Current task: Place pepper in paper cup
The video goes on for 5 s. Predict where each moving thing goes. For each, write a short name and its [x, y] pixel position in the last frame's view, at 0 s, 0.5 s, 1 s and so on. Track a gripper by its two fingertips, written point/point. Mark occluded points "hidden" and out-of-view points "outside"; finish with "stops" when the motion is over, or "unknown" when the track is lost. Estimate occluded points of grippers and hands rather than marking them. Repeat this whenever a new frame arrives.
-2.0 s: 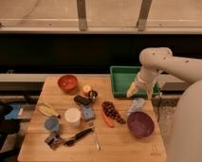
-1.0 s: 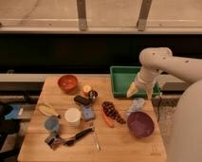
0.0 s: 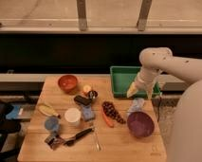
red chili pepper: [107, 118] [107, 118] [107, 118] [107, 118] [107, 118] [107, 118] [107, 118] [106, 118] [104, 119] [102, 120] [102, 115]
robot's right gripper: [130, 95]/[150, 97] [125, 96]/[145, 96] [99, 106]/[119, 100] [94, 110]/[114, 104] [86, 120]/[104, 114] [88, 125]/[106, 120] [94, 123]/[112, 118] [94, 123]/[112, 119] [97, 122]/[108, 120] [101, 121]/[103, 121] [103, 118]/[104, 118]

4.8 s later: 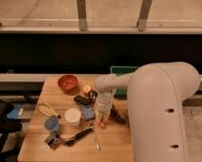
red chili pepper: [102, 119] [103, 109] [97, 99] [86, 94] [77, 97] [72, 104] [72, 108] [72, 110] [72, 112] stops
robot's right gripper: [102, 120]/[103, 120] [103, 112]/[104, 112] [97, 99]/[99, 99] [87, 94]/[89, 93] [77, 98]/[78, 97] [73, 105]/[74, 104] [72, 109]/[73, 109] [72, 111]/[75, 110] [69, 114]/[78, 110] [66, 115]/[81, 109] [66, 115]/[81, 109]

